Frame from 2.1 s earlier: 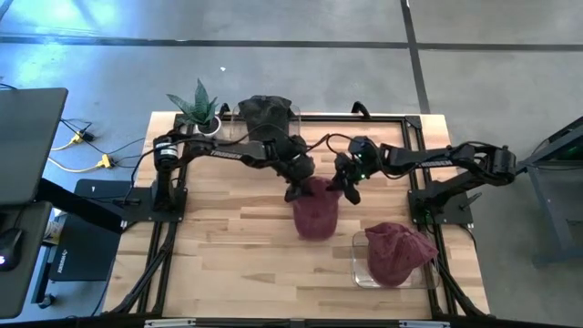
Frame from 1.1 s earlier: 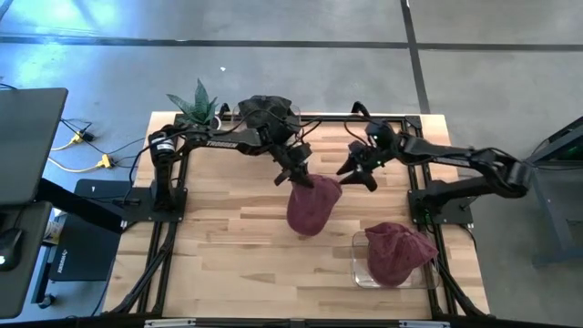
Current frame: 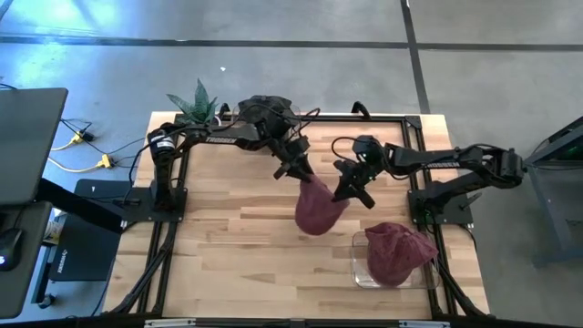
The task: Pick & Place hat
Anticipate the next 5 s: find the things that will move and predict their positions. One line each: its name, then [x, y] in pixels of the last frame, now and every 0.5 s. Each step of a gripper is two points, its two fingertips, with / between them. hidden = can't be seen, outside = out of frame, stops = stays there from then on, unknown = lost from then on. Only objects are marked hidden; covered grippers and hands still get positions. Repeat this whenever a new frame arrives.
robot's left gripper: [314, 179]/[311, 183] [317, 192]/[310, 202] [309, 192]/[308, 192] [310, 189]/[309, 189] [307, 191]/[307, 192] [298, 198]/[298, 198] [301, 196]/[301, 196] [305, 193]/[303, 194] [313, 196]/[307, 200] stops
robot's right gripper: [332, 201]/[331, 200] [328, 190]/[328, 190] [335, 197]/[335, 196] [334, 186]/[330, 177] [341, 201]/[330, 199] [351, 205]/[338, 203] [336, 201]/[325, 196] [334, 201]/[323, 195] [332, 202]/[322, 195] [340, 205]/[327, 200] [339, 200]/[327, 196]

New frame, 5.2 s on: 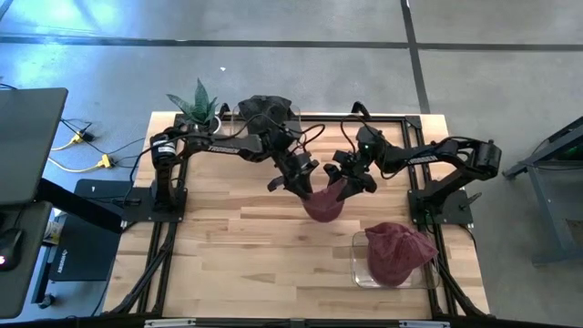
maroon cap: [325, 201] [320, 208] [311, 210] [314, 210] [315, 211] [316, 211] [319, 210] [333, 208] [368, 236] [383, 249] [384, 256]
robot's left gripper: [313, 198]/[308, 201] [305, 202]/[304, 202] [303, 202]/[303, 202] [306, 196]/[305, 196] [304, 198]/[304, 198] [306, 196]/[306, 196] [306, 193]/[306, 193] [309, 157]/[309, 157] [298, 156]/[298, 156] [304, 170]/[304, 170] [304, 168]/[304, 168]
robot's right gripper: [337, 200]/[326, 196] [348, 200]/[335, 197] [344, 195]/[331, 191] [327, 195]/[318, 188] [325, 204]/[316, 197] [318, 202]/[314, 192] [317, 199]/[317, 199] [336, 205]/[335, 205] [384, 225]/[384, 225] [392, 244]/[391, 244] [393, 254]/[393, 254]

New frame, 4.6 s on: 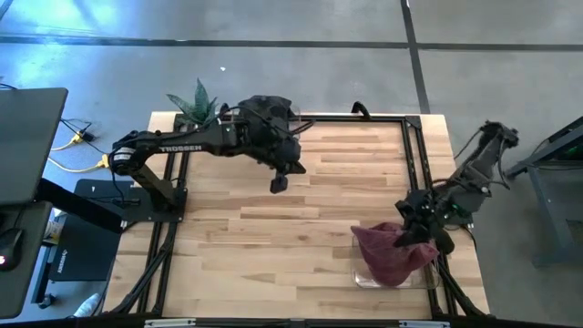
maroon cap: [385, 251] [386, 257] [388, 252] [386, 235] [398, 268] [394, 262] [390, 262] [391, 261] [392, 260] [394, 259] [395, 256]
robot's right gripper: [394, 246]/[394, 246] [393, 258]/[393, 258] [396, 254]/[396, 254] [398, 236]/[398, 236] [390, 258]/[390, 258] [395, 254]/[395, 254] [391, 258]/[391, 258] [388, 263]/[388, 263] [396, 262]/[396, 262] [397, 251]/[397, 250] [397, 241]/[400, 232]

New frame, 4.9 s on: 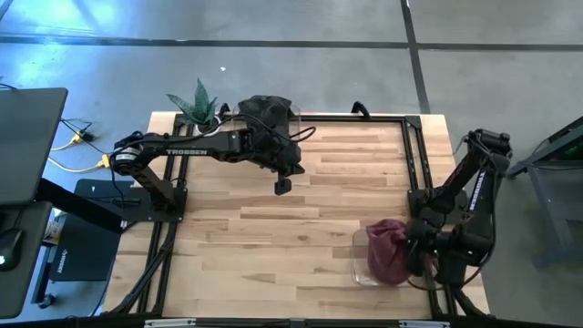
maroon cap: [394, 256] [396, 255] [396, 253] [395, 241] [396, 241] [397, 241] [397, 241] [397, 240] [398, 241] stops
maroon cap: [398, 251] [398, 250] [398, 249] [397, 239] [397, 239] [397, 239] [397, 239] [397, 239] [398, 241] stops
clear plastic container: [394, 258] [394, 257] [394, 257] [393, 244] [393, 244] [393, 244] [393, 244] [393, 243] [393, 245] stops
robot's left gripper: [304, 172]/[304, 172] [304, 172]/[304, 172] [304, 172]/[304, 172] [304, 172]/[304, 172] [304, 172]/[304, 172] [304, 172]/[304, 172] [304, 172]/[304, 172] [299, 172]/[299, 172] [293, 171]/[293, 171] [294, 170]/[294, 170] [286, 159]/[286, 159]
robot's right gripper: [397, 239]/[399, 234] [396, 238]/[400, 227] [401, 233]/[402, 229] [398, 220]/[398, 220] [395, 224]/[395, 224] [377, 225]/[377, 224] [379, 228]/[379, 228] [352, 212]/[352, 212] [355, 215]/[355, 215] [356, 216]/[356, 216] [349, 180]/[349, 180]

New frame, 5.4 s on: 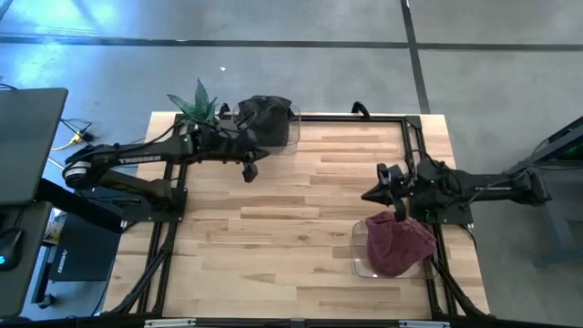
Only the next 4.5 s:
robot's left gripper: [269, 153]/[269, 153] [272, 158]/[272, 158] [269, 155]/[269, 156] [245, 155]/[245, 155] [237, 166]/[237, 166] [231, 177]/[231, 177] [232, 180]/[232, 180] [232, 181]/[232, 181] [232, 184]/[232, 184] [232, 186]/[232, 186]

